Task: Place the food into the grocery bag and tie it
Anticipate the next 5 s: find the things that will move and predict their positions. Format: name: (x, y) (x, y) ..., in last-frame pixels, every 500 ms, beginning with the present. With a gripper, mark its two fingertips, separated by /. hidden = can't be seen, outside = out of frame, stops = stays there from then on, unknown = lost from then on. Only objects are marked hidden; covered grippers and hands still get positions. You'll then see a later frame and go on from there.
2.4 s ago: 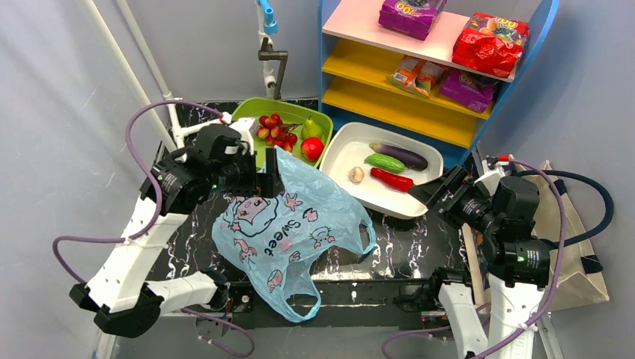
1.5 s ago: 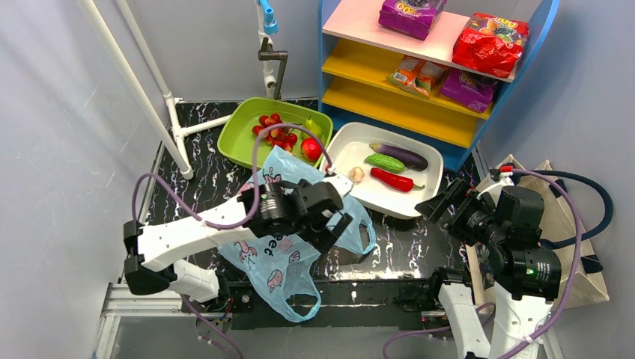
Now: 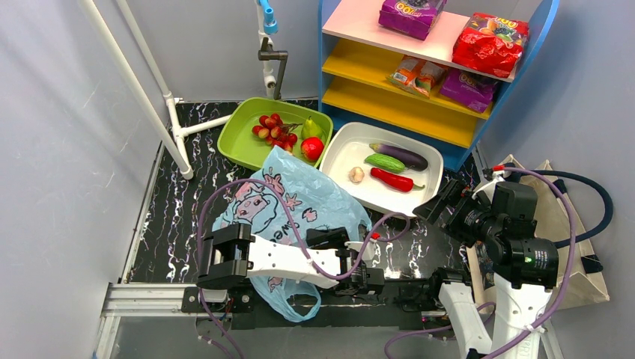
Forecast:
light blue plastic grocery bag: (288, 226) (296, 234) (304, 242) (308, 245) (309, 245) (311, 244) (312, 238) (312, 238) (315, 240) (312, 242) (296, 231)
robot's left gripper: (310, 231)/(315, 243) (321, 221)/(321, 221) (320, 208)/(320, 208) (322, 206)/(322, 206) (322, 207)/(322, 207) (319, 203)/(319, 203) (281, 206)/(312, 219) (299, 221)/(334, 237) (306, 222)/(335, 234) (311, 227)/(316, 229) (287, 217)/(287, 217)
robot's right gripper: (416, 208)/(440, 225) (405, 208)/(426, 221) (394, 199)/(414, 206) (359, 216)/(381, 217) (346, 216)/(362, 216) (343, 214)/(351, 213) (347, 202)/(347, 202) (349, 194)/(349, 194) (356, 204)/(356, 204) (357, 205)/(357, 205) (337, 197)/(337, 197)

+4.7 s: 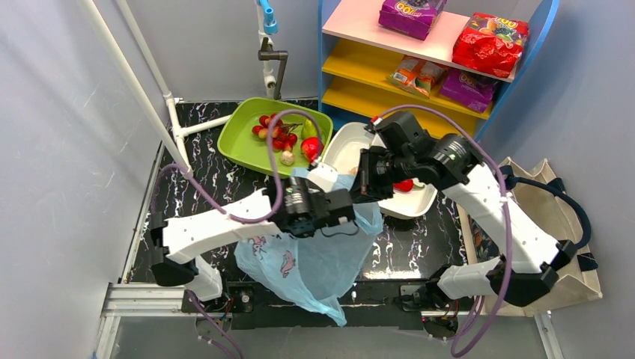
light blue plastic grocery bag: (310, 242) (291, 227) (286, 233) (281, 238) (284, 240) (285, 241) (285, 241) (285, 241) (286, 241) (292, 239) (302, 236)
garlic bulb: (356, 175) (356, 175) (356, 175) (356, 175) (356, 175) (356, 175) (356, 175) (355, 176) (358, 171) (361, 169) (347, 194)
robot's left gripper: (296, 219)/(296, 219) (270, 212)/(270, 212) (259, 221)/(259, 221) (263, 222)/(263, 222) (273, 223)/(273, 223) (276, 222)/(276, 222) (275, 222)/(275, 222) (275, 221)/(275, 221) (279, 222)/(279, 222) (291, 217)/(291, 217) (300, 213)/(300, 213)
robot's right gripper: (346, 202)/(346, 202) (306, 178)/(308, 178) (334, 178)/(354, 174) (380, 171)/(401, 172) (355, 171)/(374, 174) (348, 174)/(367, 179) (349, 172)/(366, 176) (350, 177)/(361, 179) (354, 165)/(365, 168) (362, 168)/(373, 171) (339, 210)/(348, 208)

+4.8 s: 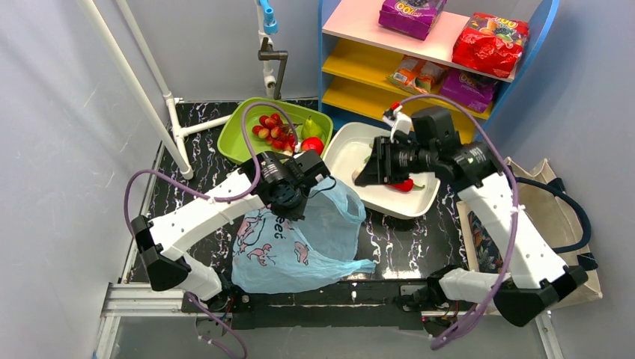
light blue plastic grocery bag: (299, 237) (307, 235) (305, 237) (294, 238) (278, 230) (277, 236) stops
garlic bulb: (358, 178) (330, 220) hidden hidden hidden hidden hidden hidden hidden hidden hidden
red chili pepper: (393, 179) hidden hidden (393, 179) (393, 179) (393, 179) (393, 179) (393, 179) (375, 183) stops
robot's left gripper: (293, 216)/(293, 216) (302, 213)/(302, 213) (304, 209)/(304, 209) (300, 211)/(300, 211) (270, 210)/(270, 210) (268, 217)/(268, 217) (276, 223)/(276, 223) stops
robot's right gripper: (356, 182)/(365, 182) (332, 215)/(341, 213) (317, 221)/(336, 215) (313, 211)/(333, 203) (328, 196)/(353, 188) (371, 170)/(400, 171) (380, 171)/(408, 177) (389, 175)/(415, 178) (379, 177)/(404, 180) (351, 181)/(373, 184) (374, 179)/(401, 178)

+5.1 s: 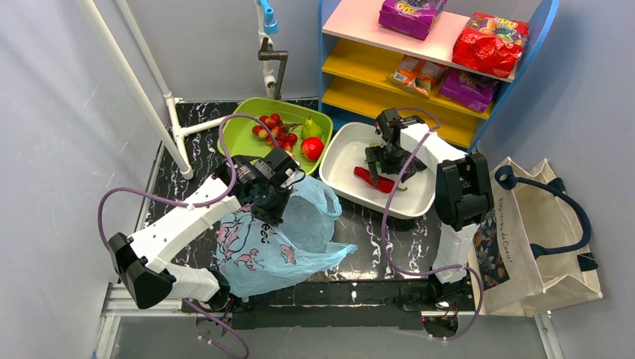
light blue plastic grocery bag: (280, 237) (280, 237) (280, 237) (281, 237) (282, 237) (286, 235) (290, 234) (294, 233) (296, 233) (295, 234) (289, 236)
red chili pepper: (376, 181) (371, 178) (367, 175) (364, 172) (360, 168) (342, 176) (332, 211) (312, 214) (304, 222) (298, 228) (294, 230)
robot's left gripper: (278, 223)/(278, 223) (277, 224)/(277, 224) (278, 223)/(278, 223) (279, 223)/(279, 223) (283, 220)/(283, 220) (289, 213)/(289, 213) (292, 208)/(292, 208) (294, 207)/(294, 207) (295, 205)/(295, 205) (295, 205)/(295, 205) (285, 215)/(285, 215)
robot's right gripper: (375, 184)/(402, 181) (370, 184)/(390, 181) (362, 194)/(383, 191) (368, 192)/(375, 191) (358, 179)/(366, 177) (349, 209)/(356, 205) (343, 251)/(349, 247) (313, 235)/(328, 229) (310, 233)/(334, 225) (340, 226)/(365, 214) (329, 215)/(354, 200)

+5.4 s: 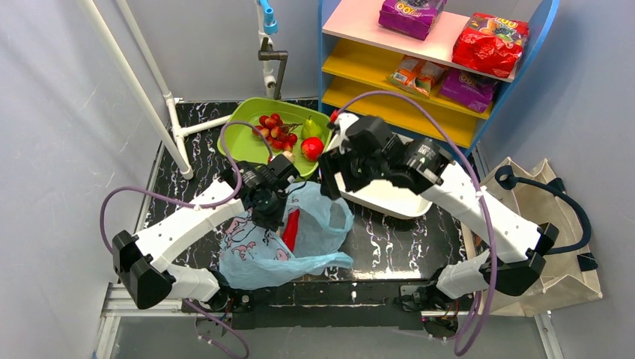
red apple: (312, 149) (312, 149) (312, 149) (312, 149) (312, 150) (310, 143) (309, 135) (316, 128) (339, 133) (350, 173) (324, 198)
robot's left gripper: (276, 229)/(276, 229) (267, 237)/(267, 237) (263, 231)/(263, 231) (264, 233)/(264, 233) (263, 233)/(263, 233) (261, 235)/(261, 235) (260, 235)/(260, 235) (260, 234)/(260, 234) (271, 212)/(271, 212) (285, 199)/(285, 199) (289, 195)/(289, 195)
robot's right gripper: (322, 191)/(347, 178) (310, 148)/(336, 145) (304, 143)/(328, 144) (300, 137)/(322, 133) (301, 145)/(322, 137) (299, 148)/(319, 139) (299, 153)/(316, 145) (299, 145)/(317, 136) (314, 110)/(338, 103) (347, 155)/(371, 151) (329, 199)/(347, 193)

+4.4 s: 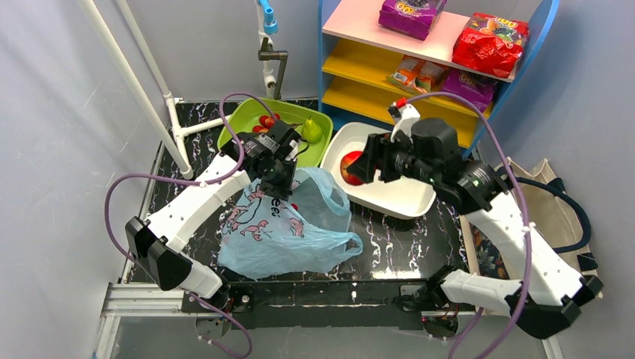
light blue plastic grocery bag: (287, 227) (286, 229) (285, 230) (285, 233) (282, 236) (280, 238) stops
red chili pepper: (291, 223) hidden hidden (286, 227) (288, 225) (283, 234) (279, 240) stops
red apple: (355, 168) (329, 193) (305, 214) (293, 216) hidden hidden hidden hidden hidden hidden hidden
robot's left gripper: (287, 197)/(287, 197) (289, 196)/(289, 196) (285, 201)/(285, 201) (282, 207)/(282, 207) (275, 222)/(275, 222) (272, 235)/(272, 235) (268, 239)/(268, 239) (264, 240)/(264, 240) stops
robot's right gripper: (348, 168)/(370, 163) (318, 205)/(336, 198) (295, 215)/(315, 207) (293, 217)/(313, 208) (310, 189)/(331, 179) (296, 137)/(322, 135) (300, 113)/(318, 124) (292, 113)/(305, 126) (292, 105)/(304, 120) (293, 116)/(305, 132) (289, 112)/(296, 123)

